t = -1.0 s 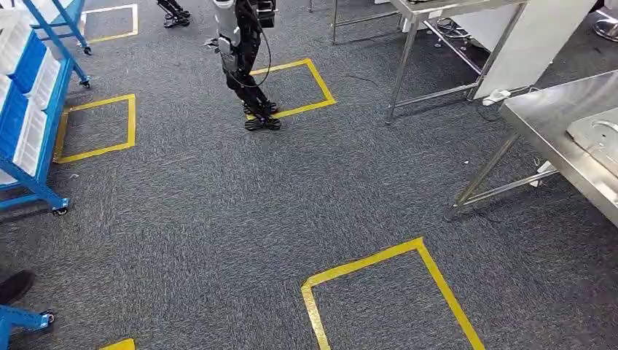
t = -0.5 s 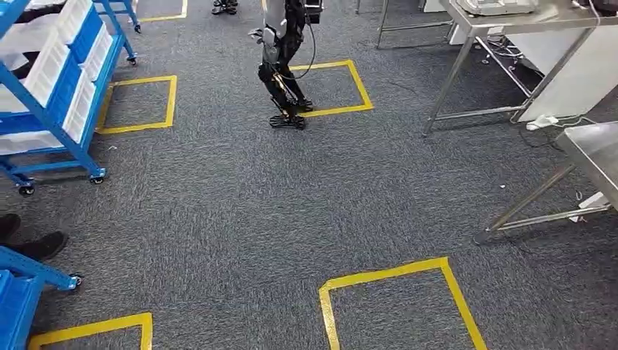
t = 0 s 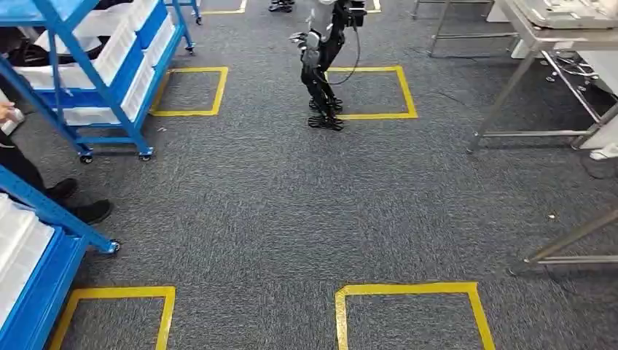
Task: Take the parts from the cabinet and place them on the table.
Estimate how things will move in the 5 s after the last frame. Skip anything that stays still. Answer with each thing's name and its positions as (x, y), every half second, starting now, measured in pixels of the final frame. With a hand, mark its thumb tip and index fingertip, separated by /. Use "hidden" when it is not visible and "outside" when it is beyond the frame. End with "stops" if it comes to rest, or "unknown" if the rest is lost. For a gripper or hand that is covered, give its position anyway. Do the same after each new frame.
person's hand: (14, 105)/(15, 115) (69, 79)/(69, 89) (131, 66)/(127, 74) (185, 49)/(182, 58) (235, 36)/(231, 44) (287, 34)/(283, 42) (337, 32)/(332, 40) (384, 39)/(380, 46) (440, 45)/(434, 52) (511, 47)/(504, 55) (573, 12)/(566, 20)

